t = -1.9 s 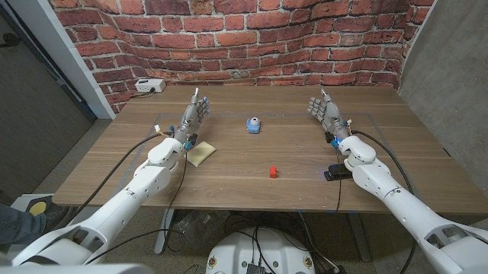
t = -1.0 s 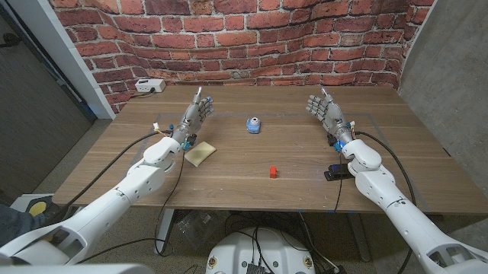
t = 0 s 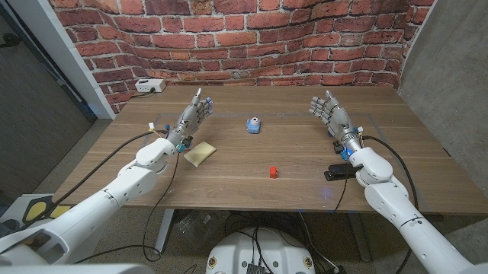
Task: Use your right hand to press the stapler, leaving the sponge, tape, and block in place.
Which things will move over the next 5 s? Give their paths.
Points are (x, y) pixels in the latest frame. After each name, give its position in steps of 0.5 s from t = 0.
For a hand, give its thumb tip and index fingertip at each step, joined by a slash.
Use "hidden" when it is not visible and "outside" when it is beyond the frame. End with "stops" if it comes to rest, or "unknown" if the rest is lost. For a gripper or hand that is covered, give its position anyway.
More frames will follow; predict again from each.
left robot hand: (201, 88)/(210, 99) (204, 88)/(213, 98) (208, 87)/(217, 97) (211, 88)/(219, 97) (213, 86)/(221, 94) (215, 85)/(223, 94) (217, 84)/(225, 93) (219, 83)/(226, 92) (220, 81)/(227, 91) stops
right robot hand: (327, 91)/(313, 97) (334, 93)/(319, 100) (341, 96)/(324, 102) (346, 100)/(328, 107) (352, 106)/(332, 110) (358, 111)/(338, 116) (364, 116)/(343, 121) (371, 122)/(348, 126) (368, 128)/(351, 130) (365, 134)/(354, 133) (358, 140)/(355, 135)

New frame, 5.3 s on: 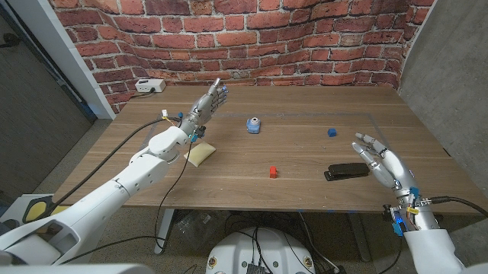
right robot hand: (352, 143)/(355, 135) (341, 150)/(352, 135) (334, 153)/(347, 135) (328, 156)/(341, 140) (324, 160)/(336, 145) (322, 163)/(333, 149) (320, 166)/(330, 154) (319, 169)/(330, 158) (321, 171)/(332, 161) (322, 172)/(332, 164) (322, 174)/(330, 167)

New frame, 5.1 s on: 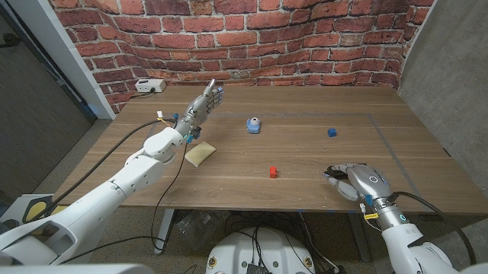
left robot hand: (213, 79)/(221, 88) (213, 80)/(221, 89) (213, 80)/(221, 90) (212, 80)/(220, 89) (211, 80)/(219, 88) (210, 80)/(218, 89) (209, 80)/(217, 89) (208, 79)/(216, 88) (206, 77)/(214, 87) (204, 76)/(212, 85) (202, 75)/(211, 83)
right robot hand: (323, 174)/(329, 168) (323, 174)/(329, 169) (323, 174)/(329, 170) (324, 174)/(328, 170) (324, 174)/(328, 170) (324, 174)/(328, 170) (323, 172)/(329, 170) (323, 164)/(332, 164) (324, 154)/(334, 157) (326, 144)/(334, 146) (329, 136)/(333, 135)

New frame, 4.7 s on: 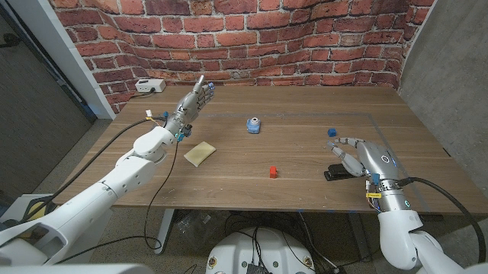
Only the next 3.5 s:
right robot hand: (328, 142)/(334, 142) (330, 132)/(333, 131) (329, 122)/(331, 120) (325, 111)/(326, 111) (323, 97)/(319, 99) (323, 84)/(314, 90) stops

